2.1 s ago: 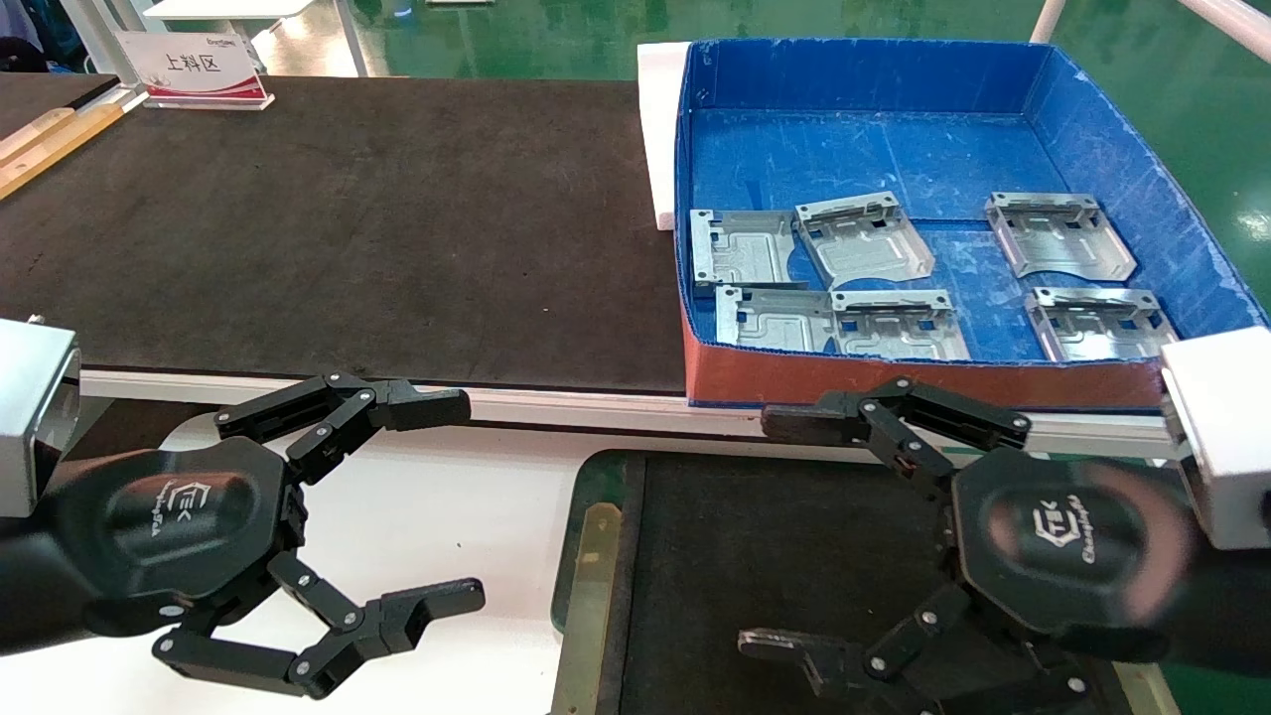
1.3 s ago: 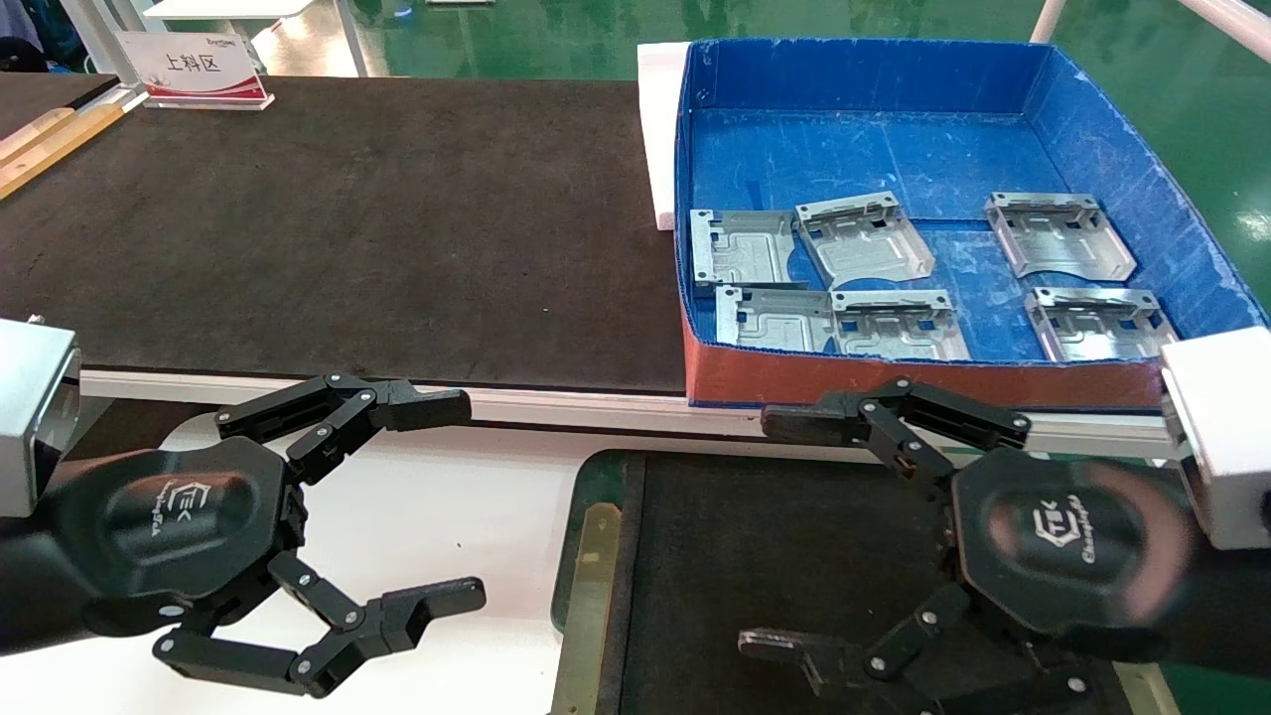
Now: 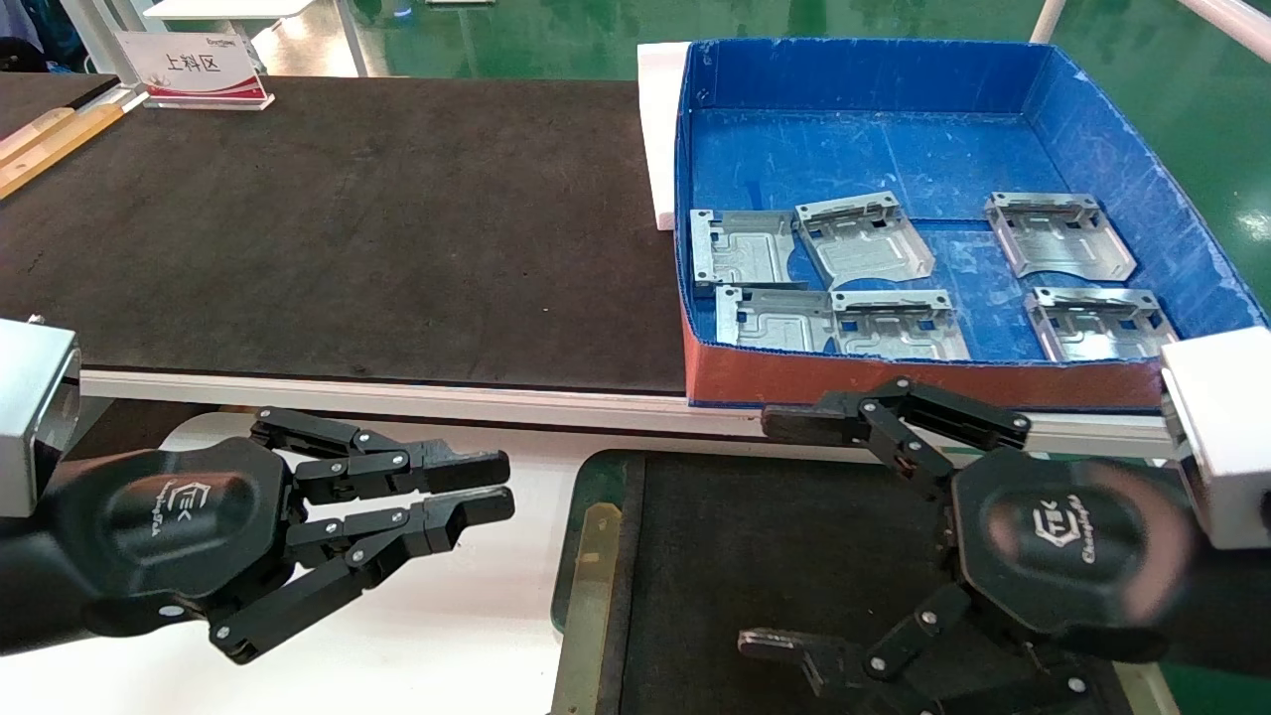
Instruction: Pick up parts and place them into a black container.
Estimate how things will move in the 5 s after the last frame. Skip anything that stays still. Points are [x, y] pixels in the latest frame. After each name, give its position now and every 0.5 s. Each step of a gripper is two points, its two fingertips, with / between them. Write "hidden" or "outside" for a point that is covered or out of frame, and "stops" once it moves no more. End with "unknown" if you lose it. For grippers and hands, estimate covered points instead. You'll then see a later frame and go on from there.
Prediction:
robot's left gripper: [505, 528]/[501, 494] [505, 515]/[504, 507] [505, 518]/[504, 504] [504, 540]/[498, 484] [492, 577]/[481, 457] [482, 593]/[470, 447] stops
robot's right gripper: [767, 656]/[778, 495] [766, 657]/[777, 495] [763, 517]/[787, 382] [847, 291]/[893, 225] [921, 227]/[979, 200] [952, 230]/[1016, 222] [965, 254]/[1032, 251] [968, 264]/[1033, 261] [968, 268]/[1017, 266] [973, 273]/[995, 272] [980, 267]/[985, 266]

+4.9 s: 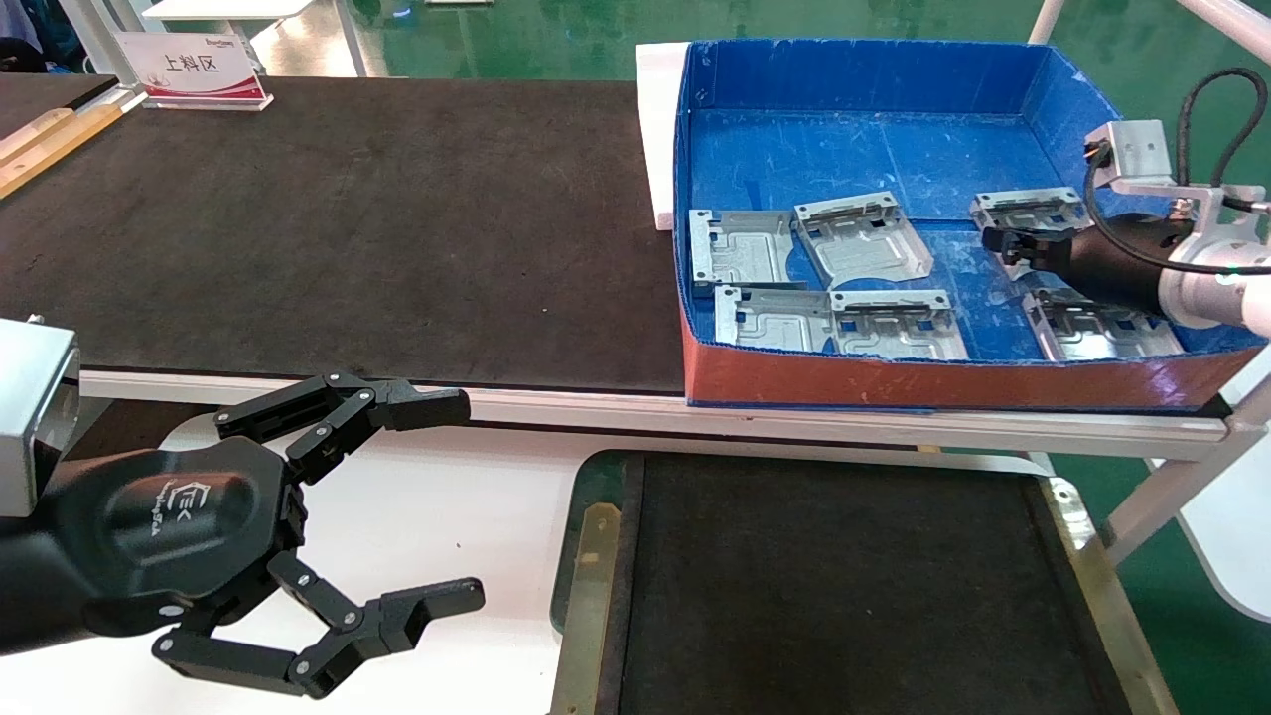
stamped metal bracket: [1043, 232] [1032, 214] [990, 228] [904, 354] [818, 481] [746, 582] [731, 582] [716, 578] [703, 558] [694, 539] [698, 520]
robot's right gripper: [978, 270]/[985, 270] [979, 253]/[982, 252] [950, 271]/[953, 269] [906, 267]/[908, 264] [798, 468]/[799, 463] [745, 696]/[745, 690] [732, 705]/[732, 700] [704, 671]/[704, 666] [689, 644]/[690, 640] [690, 625]/[691, 621] [686, 619]/[686, 615]

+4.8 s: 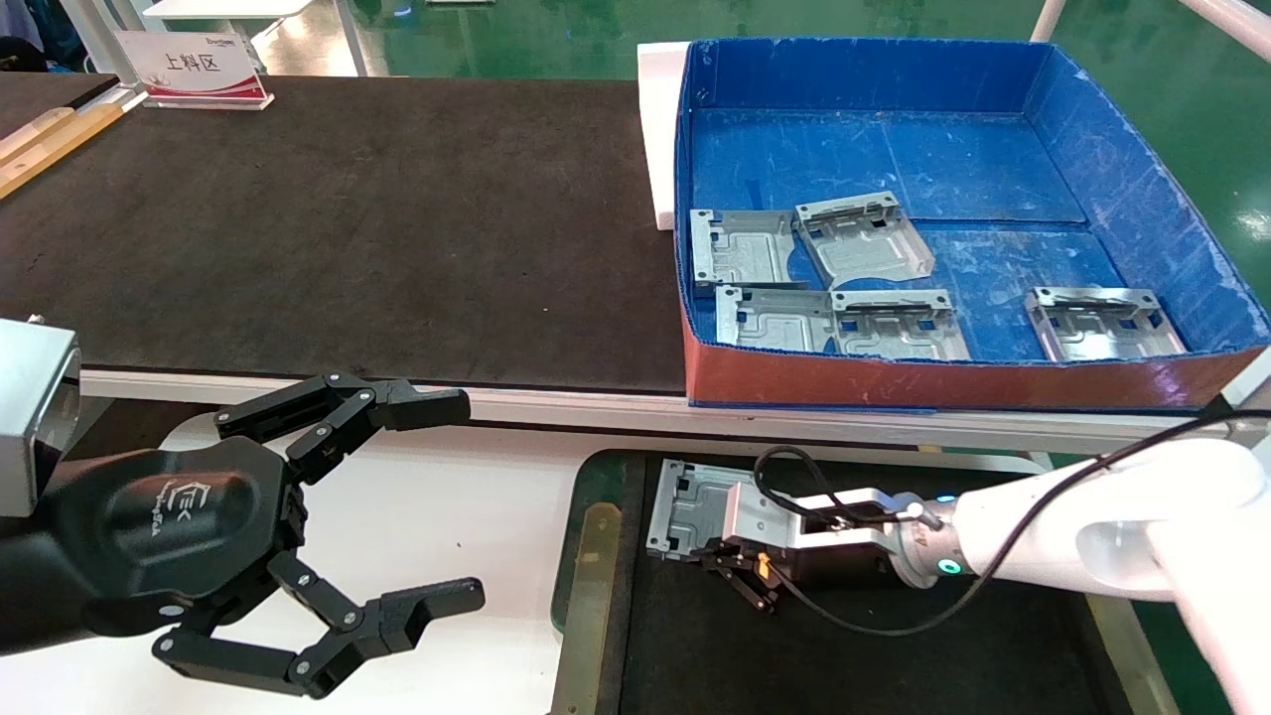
stamped metal bracket: [701, 514] [694, 528] [689, 538] stops
robot's right gripper: [690, 614]/[690, 610] [685, 630]/[685, 626] [691, 630]/[691, 625] [684, 638]/[682, 617] [664, 593]/[661, 530] [669, 583]/[669, 490] [683, 558]/[694, 455] [709, 548]/[727, 438] [741, 577]/[760, 448] [767, 658]/[778, 495] [769, 664]/[779, 498]

